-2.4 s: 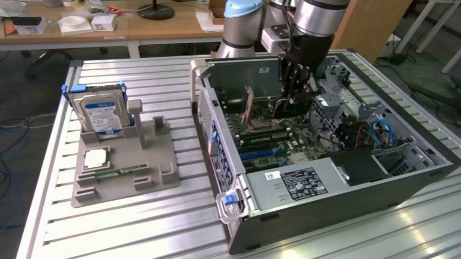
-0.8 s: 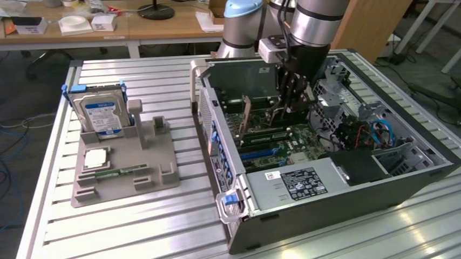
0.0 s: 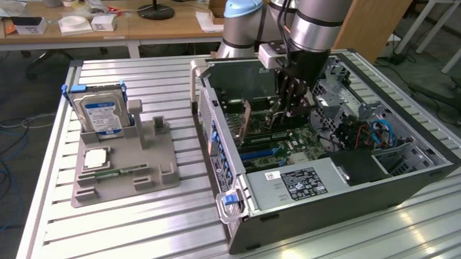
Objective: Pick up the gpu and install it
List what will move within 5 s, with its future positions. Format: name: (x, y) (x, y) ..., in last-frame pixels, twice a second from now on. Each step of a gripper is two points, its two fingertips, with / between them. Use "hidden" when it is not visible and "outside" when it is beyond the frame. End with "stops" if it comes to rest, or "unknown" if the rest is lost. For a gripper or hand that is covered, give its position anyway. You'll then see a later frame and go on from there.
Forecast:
black graphics card with metal bracket: (276, 122) (275, 124) (273, 126) (272, 127) (270, 129) (268, 131) (267, 132) stops
gripper: (281, 117)/(284, 122) (280, 119)/(283, 124) (279, 120)/(283, 125) (279, 123)/(282, 128) (276, 125)/(278, 130) (274, 127)/(277, 132) (274, 127)/(277, 133) (273, 127)/(276, 133) stops

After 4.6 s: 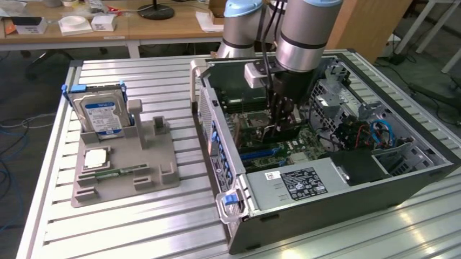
black graphics card with metal bracket: (267, 135) (266, 135) (265, 137) (263, 138) (262, 139) (261, 140) (260, 141) (260, 141) stops
gripper: (273, 130)/(276, 135) (272, 131)/(274, 136) (271, 132)/(274, 137) (269, 133)/(272, 139) (268, 135)/(270, 140) (266, 135)/(269, 141) (265, 136)/(268, 142) stops

